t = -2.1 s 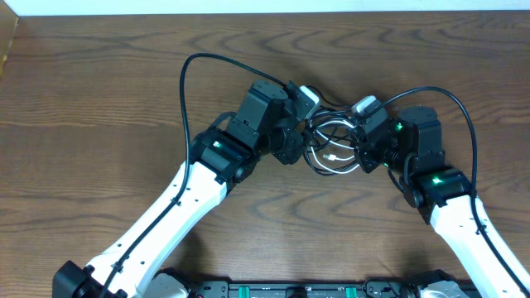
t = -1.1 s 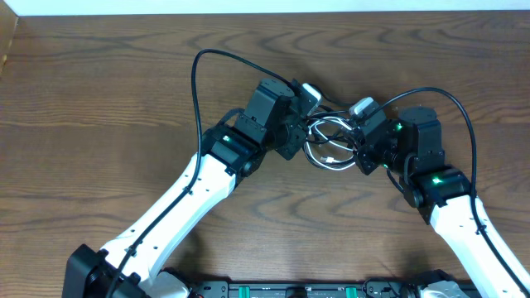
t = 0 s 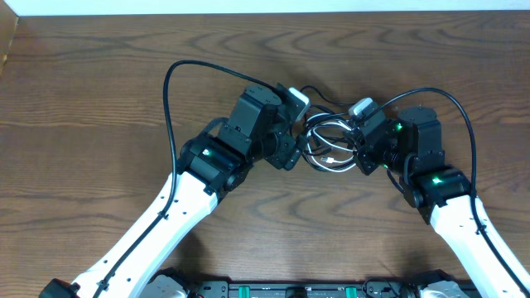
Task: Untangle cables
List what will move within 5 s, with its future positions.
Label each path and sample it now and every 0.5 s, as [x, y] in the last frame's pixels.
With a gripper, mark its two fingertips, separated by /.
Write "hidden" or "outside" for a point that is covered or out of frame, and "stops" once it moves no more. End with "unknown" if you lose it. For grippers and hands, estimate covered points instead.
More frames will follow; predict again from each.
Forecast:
black cable: [325, 137] [325, 137] [325, 136] [322, 137] [318, 139] [299, 143] [282, 138] [269, 132] [269, 132] [270, 133] [275, 135]
white cable: [330, 143] [330, 143] [330, 143] [327, 144] [324, 147] [307, 145] [291, 131] [280, 119] [280, 119] [280, 120] [283, 123]
robot's left gripper: [276, 118]/[305, 140] [278, 113]/[308, 133] [288, 121]/[296, 127] [293, 126]/[294, 127] [265, 107]/[266, 108] [254, 90]/[256, 90] [253, 88]/[254, 89] [254, 107]/[278, 119] [237, 116]/[264, 117] [240, 124]/[267, 124] [249, 131]/[264, 130]
robot's right gripper: [346, 131]/[347, 131] [346, 131]/[347, 131] [345, 132]/[346, 131] [345, 132]/[346, 131] [342, 133]/[343, 132] [336, 139]/[350, 126] [328, 146]/[359, 118] stops

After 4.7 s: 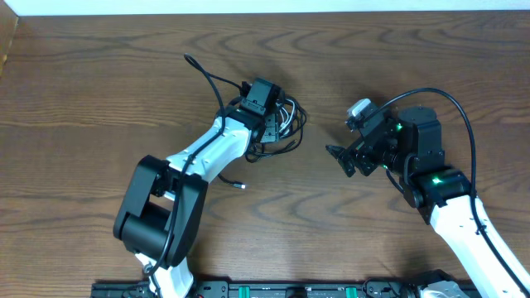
black cable: [271, 133] [278, 136] [268, 142] [251, 151] [241, 160] [257, 169] stops
white cable: [281, 120] [284, 125] [280, 131] [271, 138] [266, 146] [276, 160] stops
robot's left gripper: [242, 127]/[268, 127] [257, 129]/[259, 129] [260, 107]/[261, 108] [243, 95]/[244, 96] [252, 91]/[253, 92] [269, 78]/[270, 79] [268, 111]/[269, 112] [250, 124]/[252, 125] [230, 127]/[231, 127] [236, 135]/[238, 135] [238, 138]/[239, 138]
robot's right gripper: [328, 146]/[359, 118] [328, 146]/[359, 118] [330, 144]/[362, 117] [330, 140]/[361, 114] [320, 139]/[348, 109] [314, 146]/[339, 113] [318, 142]/[347, 115] [309, 139]/[336, 122] [301, 143]/[325, 129] [289, 153]/[313, 138] [286, 156]/[311, 141]

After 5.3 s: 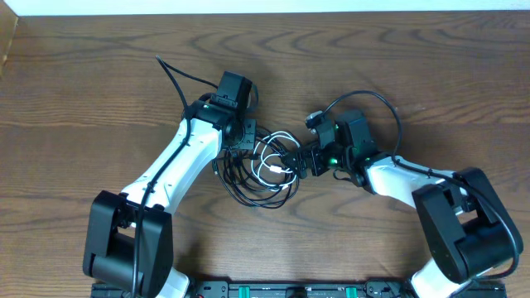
black cable: [258, 171] [258, 171] [256, 171] [257, 171] [274, 161] [286, 159] stops
white cable: [276, 161] [276, 161] [273, 162] [275, 161] [297, 147] [307, 147] [308, 147] [309, 147] [309, 147] [315, 146] [320, 142]
robot's left gripper: [238, 138]/[239, 138] [239, 135]/[240, 136] [242, 137]/[244, 137] [251, 150]/[253, 150] [252, 147]/[254, 147] [263, 145]/[264, 145] [274, 145]/[275, 145] [271, 153]/[272, 153] [271, 156]/[272, 156] [273, 152]/[274, 153] [274, 150]/[276, 150]
robot's right gripper: [283, 159]/[306, 148] [286, 157]/[299, 151] [289, 156]/[290, 156] [293, 152]/[293, 152] [314, 128]/[314, 128] [323, 125]/[323, 125] [326, 140]/[345, 137] [318, 144]/[331, 142] [322, 143]/[322, 143] [338, 141]/[338, 141] [349, 133]/[349, 133]

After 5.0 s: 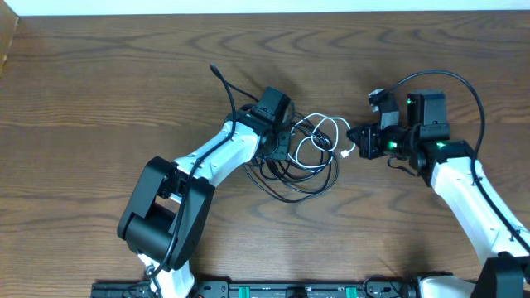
robot's right gripper: [349, 133]/[349, 133] [353, 97]/[353, 97] [322, 112]/[322, 112] [346, 101]/[346, 101] [340, 113]/[350, 113] [348, 117]/[359, 117] [349, 126]/[360, 126] [339, 130]/[351, 129] [340, 118]/[352, 118] [348, 123]/[360, 122] [333, 131]/[344, 129]

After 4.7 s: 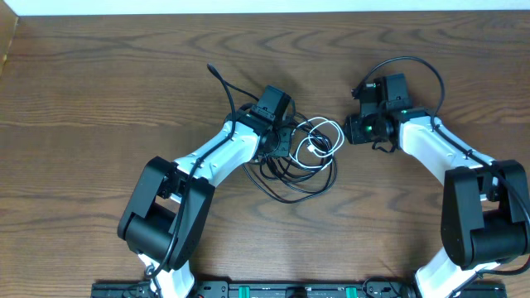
black cable: [290, 160] [290, 160] [290, 160] [290, 160] [290, 160] [293, 150] [302, 141] [307, 142] [313, 136] stops
white cable: [316, 143] [312, 145] [310, 145] [309, 146] [309, 146] [313, 140] [323, 128] [331, 132] [338, 123] [342, 117] [336, 121]
robot's right gripper: [344, 129]/[356, 128] [327, 131]/[339, 129] [320, 134]/[336, 131] [316, 136]/[335, 131] [315, 136]/[322, 134] [326, 132]/[326, 132] [337, 117]/[337, 117] [340, 117]/[340, 117] [345, 111]/[345, 111] [352, 100]/[352, 100] [334, 116]/[334, 116]

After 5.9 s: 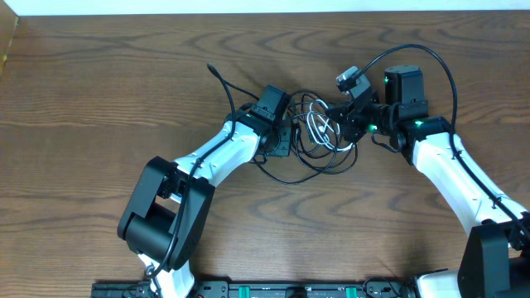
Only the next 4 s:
black cable: [313, 140] [316, 138] [316, 138] [316, 138] [315, 138] [337, 131] [359, 150] [366, 151] [366, 151]
white cable: [326, 127] [340, 132] [340, 129] [340, 128] [340, 127] [362, 109] [377, 138] [400, 140] [400, 140]
robot's right gripper: [327, 112]/[327, 112] [328, 111]/[328, 111] [357, 114]/[365, 112] [351, 115]/[356, 115] [353, 113]/[353, 113] [380, 72]/[380, 72] [397, 58]/[397, 58] [389, 69]/[389, 69] [423, 115]/[437, 119]

